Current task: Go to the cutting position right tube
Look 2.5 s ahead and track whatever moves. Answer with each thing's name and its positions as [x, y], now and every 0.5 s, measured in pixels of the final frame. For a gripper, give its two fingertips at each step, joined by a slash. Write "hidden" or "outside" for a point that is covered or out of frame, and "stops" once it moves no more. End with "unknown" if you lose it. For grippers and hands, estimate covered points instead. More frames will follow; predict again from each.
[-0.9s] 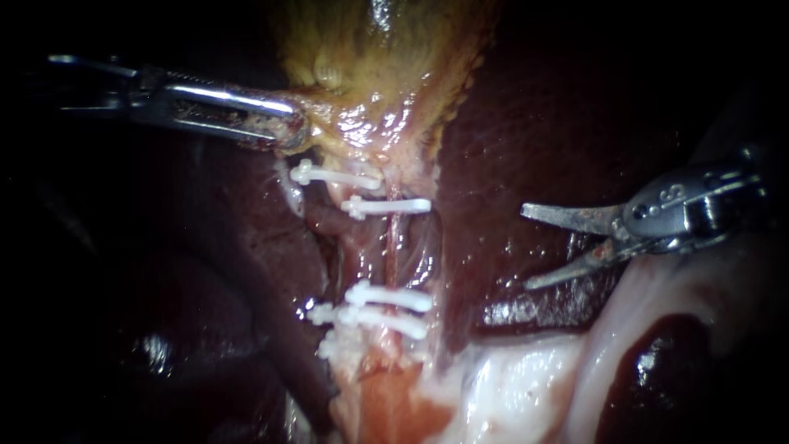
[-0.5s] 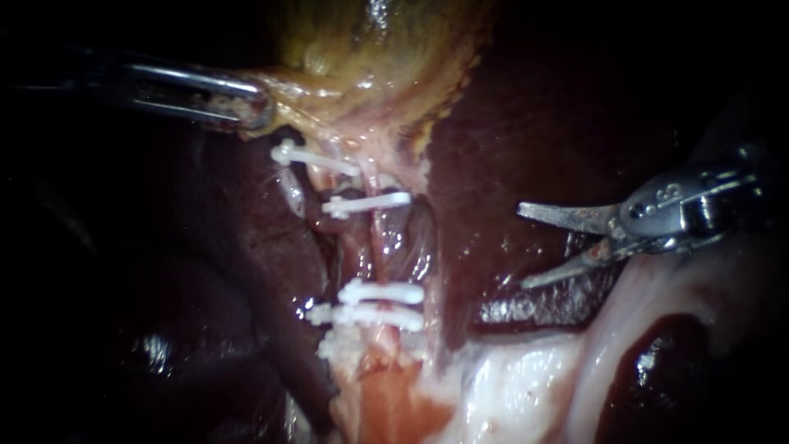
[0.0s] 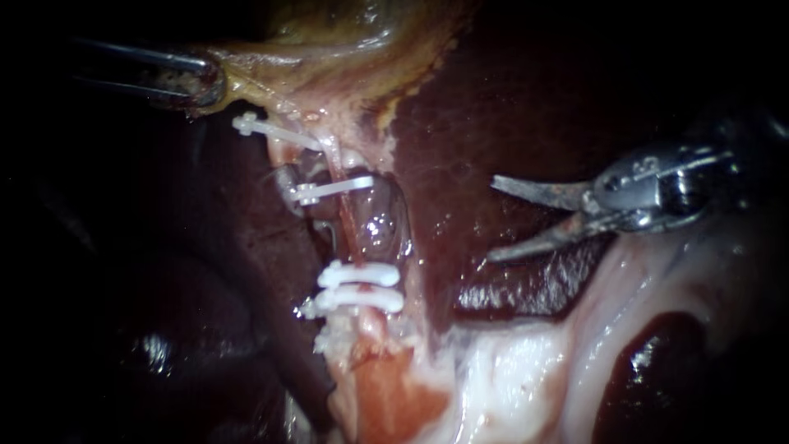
white surgical clip: [330, 190] [332, 190] [335, 191] [337, 191] [329, 200] [324, 205]
right gripper: [492, 181]/[487, 258] [427, 191]/[420, 258] [362, 201]/[354, 259] [297, 211]/[287, 259] [276, 219]/[271, 270] [263, 223]/[261, 276]

